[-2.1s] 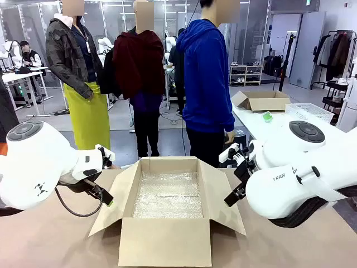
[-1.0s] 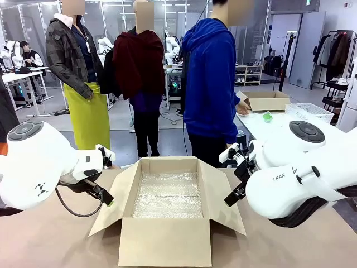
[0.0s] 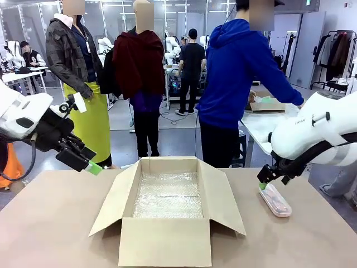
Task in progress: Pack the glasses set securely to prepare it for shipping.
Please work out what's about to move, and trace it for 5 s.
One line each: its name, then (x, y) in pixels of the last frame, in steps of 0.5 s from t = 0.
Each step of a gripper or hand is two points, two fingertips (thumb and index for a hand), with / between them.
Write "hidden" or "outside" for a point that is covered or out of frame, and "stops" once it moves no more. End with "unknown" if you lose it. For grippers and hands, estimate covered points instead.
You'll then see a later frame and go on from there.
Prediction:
pink glasses case: (275, 200) (275, 200) (275, 200) (275, 200) (275, 200) (274, 195) (265, 179) (238, 166) (207, 172) (176, 178) (169, 187)
green glasses case: (266, 100) (261, 99) (257, 98) (251, 99) (247, 98) (246, 91) (245, 83) hidden hidden hidden hidden
hand on the left: (306, 107)/(308, 113) (293, 96)/(293, 104) (281, 85)/(279, 94) (268, 89)/(266, 95) (260, 90)/(257, 95) (257, 88)/(258, 94) (251, 86)/(255, 93) (243, 83)/(246, 89) (243, 82)/(246, 87) (242, 80)/(246, 84) (243, 86)/(248, 91)
hand on the right: (257, 94)/(255, 101) (259, 96)/(257, 101) (261, 97)/(258, 100) (261, 93)/(255, 99) (258, 91)/(252, 97) (252, 86)/(251, 90) (245, 80)/(250, 82) (241, 81)/(245, 83) outside outside outside
robot's right gripper: (284, 184)/(262, 188) (284, 187)/(262, 189) (287, 193)/(265, 193) (286, 201)/(264, 201) (281, 205)/(264, 205) (279, 202)/(264, 202) (274, 179)/(260, 181) (239, 164)/(234, 172) (194, 158)/(191, 167) (170, 171)/(168, 180) (169, 186)/(167, 195)

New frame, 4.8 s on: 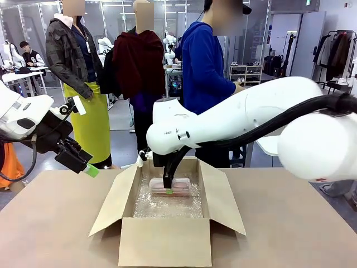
green glasses case: hidden (245, 89) hidden hidden hidden hidden hidden hidden hidden (235, 119) (231, 119)
hand on the left: (242, 85)/(247, 90) (245, 87)/(250, 92) outside (226, 95)/(230, 101) (213, 103)/(216, 109) outside outside (222, 109)/(223, 119) (230, 111)/(230, 122) (235, 113)/(235, 125) (231, 113)/(232, 126)
robot's right gripper: (171, 183)/(169, 192) (168, 181)/(166, 194) (167, 176)/(165, 189) (168, 176)/(165, 190) (168, 176)/(165, 190) (168, 175)/(166, 189) (187, 157)/(183, 170) (220, 157)/(210, 171) (253, 162)/(237, 174) (279, 161)/(259, 168) (278, 161)/(259, 168)

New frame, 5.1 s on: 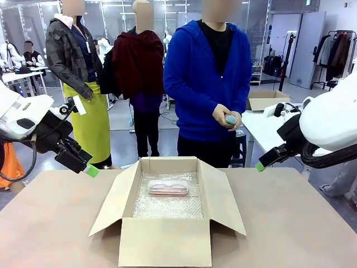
green glasses case: (230, 119) (225, 119) (224, 120) (225, 120) (226, 120) (226, 120) (227, 120) (230, 120) (234, 120) (237, 119) (240, 118)
hand on the left: (230, 113)/(231, 126) (225, 113)/(226, 127) (225, 114)/(226, 127) (226, 114)/(227, 127) (226, 114)/(227, 127) (227, 114)/(228, 127) (228, 114)/(229, 128) (231, 114)/(232, 127) (234, 114)/(235, 127) (238, 113)/(238, 125) (241, 112)/(241, 124)
hand on the right: (233, 114)/(228, 130) (228, 114)/(224, 131) (228, 115)/(223, 131) (229, 115)/(224, 131) (229, 115)/(224, 131) (229, 115)/(224, 131) (230, 115)/(225, 132) (233, 115)/(228, 131) (236, 114)/(232, 130) (239, 113)/(235, 129) (242, 112)/(238, 128)

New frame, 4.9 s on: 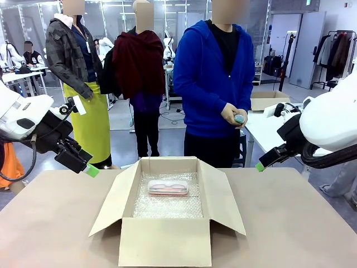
green glasses case: (238, 118) (247, 119) (254, 120) (262, 136) (272, 167) (273, 180) (274, 192) stops
hand on the left: (239, 112)/(239, 125) (246, 112)/(247, 124) (252, 114)/(254, 126) (258, 133)/(263, 142) (264, 153)/(261, 165) (256, 150)/(254, 162) (248, 147)/(247, 159) (252, 137)/(251, 147) (256, 126)/(256, 135) (259, 116)/(261, 123) (267, 114)/(270, 119)
hand on the right: (240, 112)/(236, 128) (247, 113)/(245, 127) (251, 113)/(255, 124) (250, 117)/(255, 128) (254, 121)/(250, 130) (254, 115)/(251, 123) (254, 109)/(252, 117) outside outside outside (244, 95)/(242, 100)
robot's right gripper: (278, 161)/(259, 168) (278, 161)/(259, 168) (278, 161)/(259, 168) (278, 161)/(259, 168) (278, 161)/(259, 168) (278, 161)/(259, 168) (278, 161)/(259, 168) (283, 156)/(264, 163) (290, 153)/(271, 159) (292, 151)/(277, 159) (283, 153)/(286, 167)

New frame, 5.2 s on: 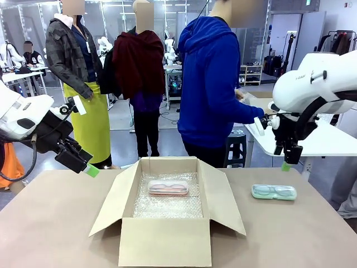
green glasses case: (274, 192) (274, 192) (274, 192) (274, 192) (274, 192) (274, 192) (274, 191) (275, 180) (268, 166) (247, 163) (211, 173)
shallow brown cardboard box: (263, 101) (263, 101) (263, 101) (263, 101) (263, 101) (262, 101) (254, 100) (255, 97) (263, 100) (268, 109) (273, 116)
hand on the left: (270, 113)/(274, 118) outside outside outside outside (278, 120)/(277, 127) (281, 113)/(280, 121) (282, 111)/(282, 119) outside outside outside
hand on the right: (244, 95)/(242, 100) (253, 98)/(255, 102) outside outside outside (263, 97)/(262, 103) outside outside (252, 90)/(250, 96) outside outside
robot's right gripper: (278, 156)/(285, 170) (277, 158)/(285, 173) (275, 159)/(283, 173) (266, 173)/(274, 188) (267, 181)/(274, 196) (267, 188)/(273, 203) (269, 191)/(273, 201) (271, 185)/(275, 194) (271, 164)/(275, 172) (244, 164)/(246, 172) (208, 173)/(211, 183)

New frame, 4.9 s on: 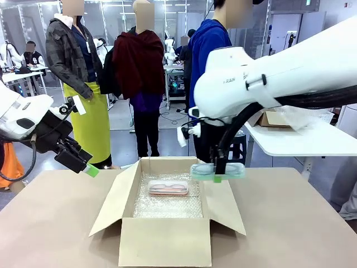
green glasses case: (218, 171) (187, 179) (170, 188) (171, 193) (171, 199) (171, 202) stops
shallow brown cardboard box: (272, 116) (276, 117) (279, 117) stops
robot's right gripper: (214, 171)/(217, 182) (186, 178)/(188, 188) (168, 187)/(168, 197) (165, 193)/(164, 203) (168, 199)/(167, 209) (170, 199)/(170, 211) (169, 195)/(170, 210) (170, 193)/(170, 208) (170, 194)/(170, 208) (170, 194)/(170, 208) (177, 176)/(176, 191)

